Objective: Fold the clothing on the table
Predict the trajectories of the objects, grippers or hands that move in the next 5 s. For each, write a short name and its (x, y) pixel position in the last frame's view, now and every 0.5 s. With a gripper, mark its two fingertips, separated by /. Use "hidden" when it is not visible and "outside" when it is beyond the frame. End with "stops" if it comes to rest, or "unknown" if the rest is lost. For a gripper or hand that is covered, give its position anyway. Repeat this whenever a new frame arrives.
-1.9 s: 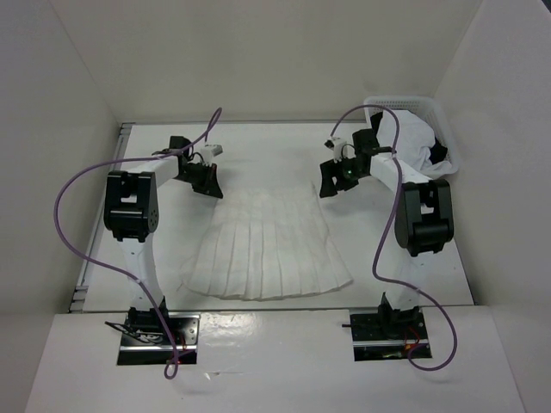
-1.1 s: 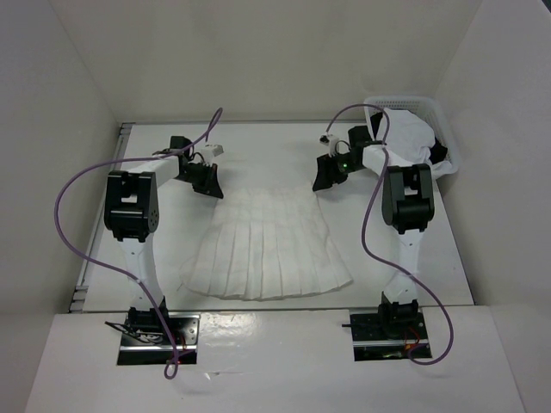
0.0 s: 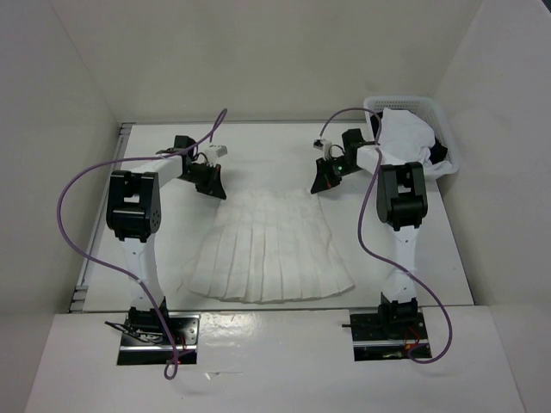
white pleated skirt: (269, 250) (263, 224) (270, 198) (279, 216) (287, 235) (292, 243) (294, 242) (294, 242) (294, 241) (280, 230) (265, 218)
robot's left gripper: (226, 197)/(226, 197) (226, 168)/(226, 168) (222, 151)/(222, 151) (214, 178)/(214, 178) (209, 224)/(210, 225) (205, 232)/(206, 236) (188, 198)/(208, 221) (179, 202)/(206, 215) (175, 206)/(202, 216) (174, 204)/(201, 214) (181, 208)/(206, 218)
robot's right gripper: (312, 192)/(312, 192) (315, 177)/(315, 177) (320, 144)/(320, 144) (324, 170)/(324, 170) (324, 215)/(324, 215) (332, 246)/(334, 230) (312, 234)/(320, 211) (303, 242)/(323, 227) (303, 248)/(324, 235) (290, 226)/(310, 212) (272, 209)/(288, 192)

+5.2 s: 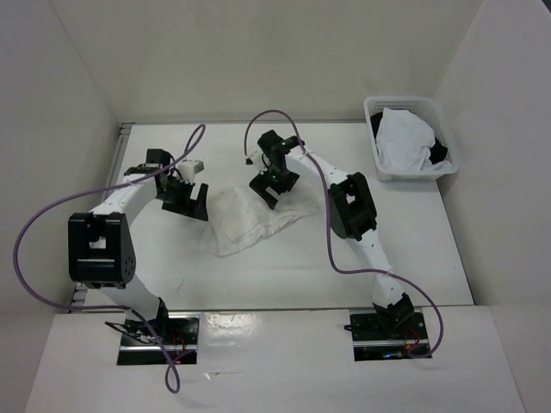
robot's left gripper: (186, 212)/(207, 218) (197, 212)/(209, 212) (202, 214)/(211, 213) (210, 212)/(210, 212) (210, 212)/(210, 212) (211, 212)/(211, 212) (212, 212)/(212, 212) (212, 213)/(212, 213) (211, 213)/(211, 213) (211, 216)/(211, 216) (215, 218)/(215, 218)
robot's right gripper: (272, 209)/(287, 192) (270, 209)/(285, 192) (269, 208)/(283, 191) (269, 208)/(283, 191) (285, 194)/(300, 182) (311, 185)/(326, 176) (323, 183)/(339, 175) (316, 185)/(328, 180) (305, 196)/(311, 193) (308, 199)/(309, 198) (313, 196)/(313, 196)

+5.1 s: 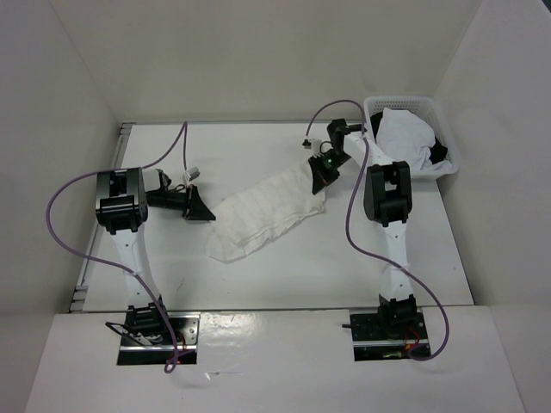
white pleated skirt: (267, 211) (265, 206) (252, 207) (249, 214) (245, 221) stops
robot's left gripper: (215, 218)/(215, 218) (217, 215)/(217, 215) (217, 215)/(217, 215) (213, 215)/(213, 215) (213, 216)/(213, 216) (214, 217)/(214, 217) (214, 217)/(214, 217) (207, 219)/(208, 217) (166, 215)/(171, 213) (211, 187)/(218, 192) (224, 200)/(233, 203)
robot's right gripper: (314, 193)/(314, 193) (310, 176)/(310, 176) (270, 167)/(270, 167) (261, 191)/(261, 191) (246, 211)/(246, 211) (238, 224)/(238, 224) (218, 241)/(223, 225) (216, 248)/(219, 225) (291, 222)/(301, 202) (315, 234)/(329, 215) (313, 234)/(327, 215)

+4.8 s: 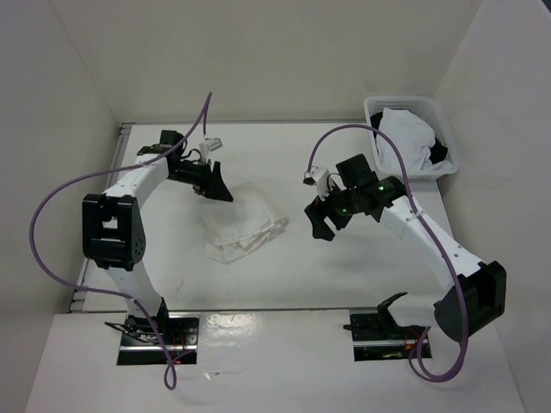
white pleated skirt: (241, 222) (241, 222) (241, 222) (240, 222) (241, 223) (261, 239) (269, 248) stops
robot's left gripper: (226, 195)/(233, 199) (217, 219)/(227, 222) (207, 234)/(217, 238) (215, 198)/(223, 205) (239, 219)/(245, 222) (260, 232)/(266, 238) (267, 242)/(273, 253) (177, 162)/(205, 178) (130, 204)/(162, 204) stops
robot's right gripper: (314, 235)/(328, 216) (313, 234)/(327, 215) (313, 233)/(327, 215) (313, 234)/(327, 215) (313, 234)/(327, 215) (318, 222)/(336, 204) (346, 190)/(377, 176) (370, 182)/(404, 176) (386, 189)/(422, 186) stops

